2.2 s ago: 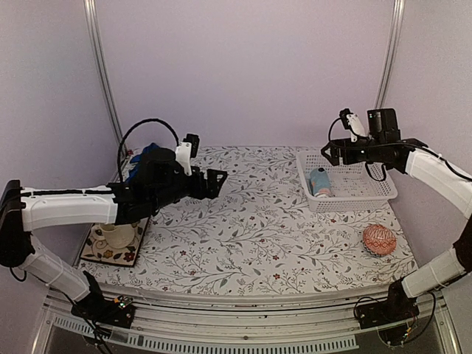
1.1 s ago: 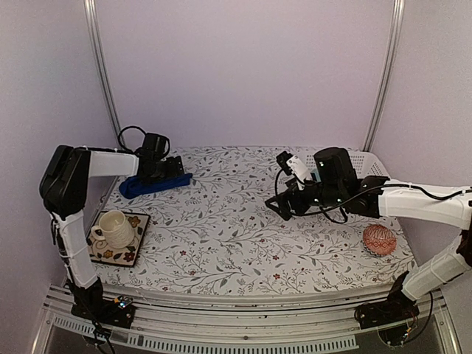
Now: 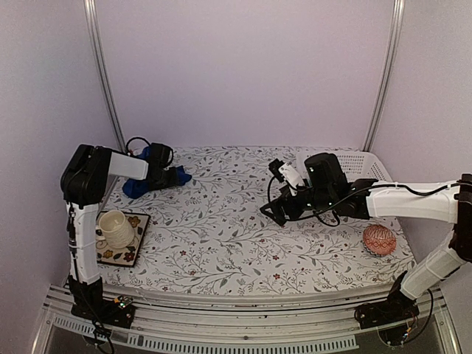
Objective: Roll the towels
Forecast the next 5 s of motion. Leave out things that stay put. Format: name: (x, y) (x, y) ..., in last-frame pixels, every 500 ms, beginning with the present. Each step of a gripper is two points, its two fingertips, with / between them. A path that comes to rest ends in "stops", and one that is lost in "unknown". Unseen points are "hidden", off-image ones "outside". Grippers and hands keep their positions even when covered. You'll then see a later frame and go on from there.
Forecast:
dark blue towel: (152, 176) (167, 177) (182, 190) (197, 204) (212, 216) (220, 217) (220, 217) (220, 217) (223, 217) (248, 220) (257, 226)
robot's left gripper: (171, 182)/(171, 182) (191, 196)/(191, 196) (230, 223)/(230, 223) (265, 243)/(270, 244) (236, 217)/(261, 223) (175, 206)/(202, 207) (167, 204)/(193, 204) (168, 204)/(194, 204) (165, 200)/(191, 200) (158, 171)/(182, 168) (185, 194)/(204, 187)
robot's right gripper: (261, 211)/(280, 193) (262, 213)/(281, 194) (266, 222)/(286, 201) (281, 236)/(304, 220) (290, 238)/(311, 226) (278, 254)/(293, 239) (277, 261)/(291, 246) (286, 255)/(296, 244) (300, 245)/(300, 244) (324, 196)/(325, 196) (325, 198)/(326, 197)

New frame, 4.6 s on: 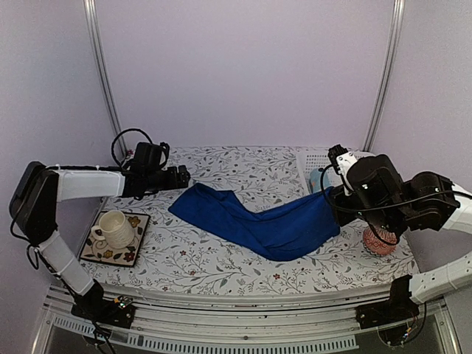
dark blue towel: (260, 223) (257, 227) (260, 228) (262, 228) (254, 231) (251, 232) (250, 233) (247, 227) (251, 229) (261, 236) (264, 237)
robot's left gripper: (165, 179)/(189, 176) (189, 192)/(208, 184) (190, 209)/(211, 203) (183, 231)/(204, 225) (191, 175)/(216, 176) (204, 194)/(219, 201) (212, 204)/(215, 206) (207, 190)/(207, 190) (194, 194)/(194, 194) (185, 210)/(189, 212) (189, 203)/(209, 216)
robot's right gripper: (329, 193)/(330, 192) (323, 198)/(324, 197) (323, 194)/(324, 193) (327, 191)/(328, 190) (326, 199)/(328, 199) (318, 207)/(320, 206) (316, 206)/(318, 205) (316, 205)/(318, 204) (321, 203)/(322, 202) (321, 202)/(322, 201) (325, 198)/(326, 197)

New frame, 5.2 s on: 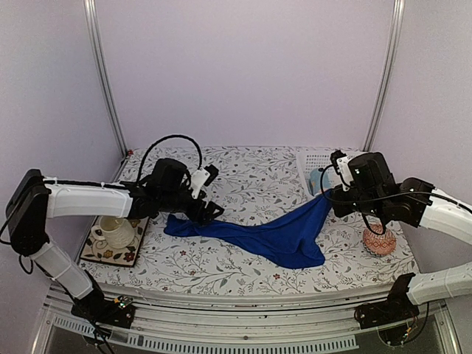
dark blue towel: (265, 236) (274, 232) (279, 231) (278, 231) (272, 237) (272, 238) (275, 235) (279, 228) (280, 222) (280, 223) (279, 220)
white plastic basket: (345, 181) (345, 181) (345, 181) (345, 181) (345, 181) (345, 180) (343, 175) (339, 164) (337, 160) stops
light blue rolled towel: (320, 183) (320, 183) (320, 183) (320, 183) (320, 183) (320, 182) (319, 177) (317, 166) (316, 161) stops
robot's left gripper: (206, 197)/(223, 212) (206, 208)/(217, 222) (205, 215)/(213, 226) (200, 211)/(208, 219) (201, 210)/(201, 210) (195, 205)/(195, 205) (196, 201)/(196, 201) (194, 198)/(194, 198) (196, 200)/(207, 205) (207, 214)/(213, 216) (211, 209)/(211, 209)
robot's right gripper: (331, 194)/(332, 193) (348, 186)/(349, 186) (354, 185)/(355, 185) (352, 186)/(353, 186) (340, 201)/(341, 201) (339, 209)/(340, 209) (345, 203)/(346, 203) (344, 184)/(344, 184) (347, 185)/(347, 185) (341, 198)/(342, 198) (344, 188)/(345, 188)

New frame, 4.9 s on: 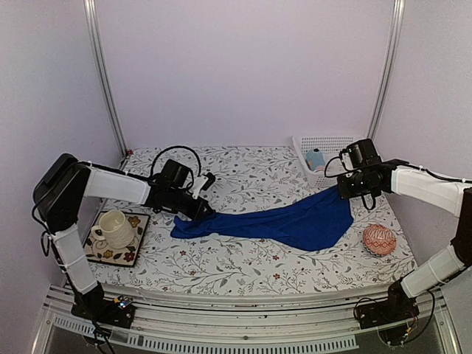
dark blue towel: (281, 223) (266, 198) (247, 176) (262, 214) (261, 216) (265, 212) (268, 207) (275, 213) (281, 218) (288, 218) (288, 218)
robot's left gripper: (212, 212)/(212, 212) (180, 137)/(180, 137) (150, 131)/(150, 131) (163, 159)/(163, 159) (174, 177)/(174, 177) (174, 167)/(174, 167) (182, 172)/(182, 172) (179, 189)/(188, 190) (170, 188)/(188, 189) (208, 181)/(220, 184) (207, 204)/(213, 207)
robot's right gripper: (344, 188)/(344, 188) (360, 161)/(360, 161) (377, 141)/(377, 141) (364, 158)/(364, 158) (352, 179)/(352, 179) (353, 173)/(354, 173) (360, 167)/(360, 167) (357, 189)/(357, 189) (369, 186)/(369, 186) (377, 178)/(377, 178) (374, 178)/(375, 178)

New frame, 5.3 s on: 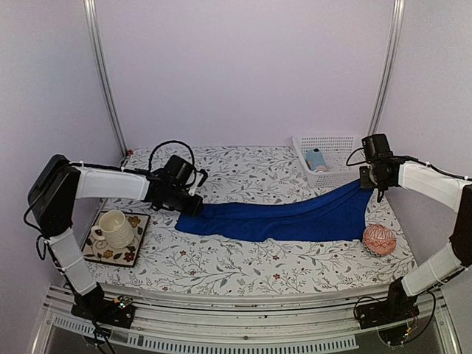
dark blue towel: (288, 218) (288, 218) (288, 218) (288, 218) (288, 218) (289, 219) (295, 218) (304, 214) stops
robot's left gripper: (196, 207)/(202, 210) (199, 187)/(212, 193) (212, 204)/(225, 212) (196, 214)/(202, 218) (189, 215)/(189, 215) (188, 219)/(200, 219) (181, 197)/(205, 214) (223, 201)/(225, 234) (226, 203)/(221, 231) (225, 219)/(219, 237) (224, 234)/(220, 245)
robot's right gripper: (374, 178)/(375, 178) (373, 177)/(374, 177) (372, 177)/(373, 177) (371, 177)/(372, 177) (373, 175)/(374, 175) (374, 174)/(375, 174) (372, 173)/(373, 173) (378, 166)/(379, 166) (375, 164)/(376, 164) (371, 164)/(372, 164) (372, 162)/(373, 162)

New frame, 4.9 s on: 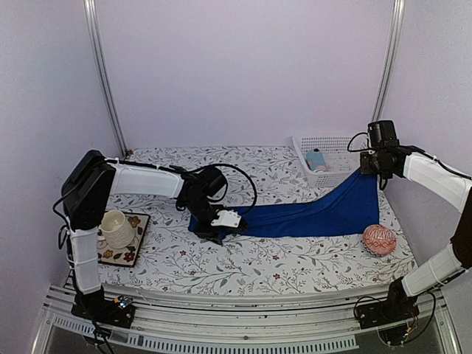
dark blue towel: (304, 214) (304, 214) (300, 212) (291, 208) (281, 204) (285, 210) (292, 220) (291, 226) stops
robot's left gripper: (225, 231)/(220, 243) (224, 235)/(221, 242) (222, 239)/(222, 239) (225, 204)/(225, 204) (206, 170)/(206, 170) (176, 163)/(176, 163) (195, 210)/(195, 210) (201, 230)/(205, 232) (197, 244)/(211, 252) (187, 219)/(210, 241) (197, 206)/(218, 233)
robot's right gripper: (371, 163)/(372, 163) (371, 163)/(372, 163) (371, 163)/(372, 163) (369, 163)/(370, 163) (379, 147)/(380, 147) (386, 152)/(387, 152) (375, 174)/(376, 174) (369, 186)/(370, 186) (367, 181)/(367, 181) (363, 176)/(364, 176) (362, 170)/(362, 170)

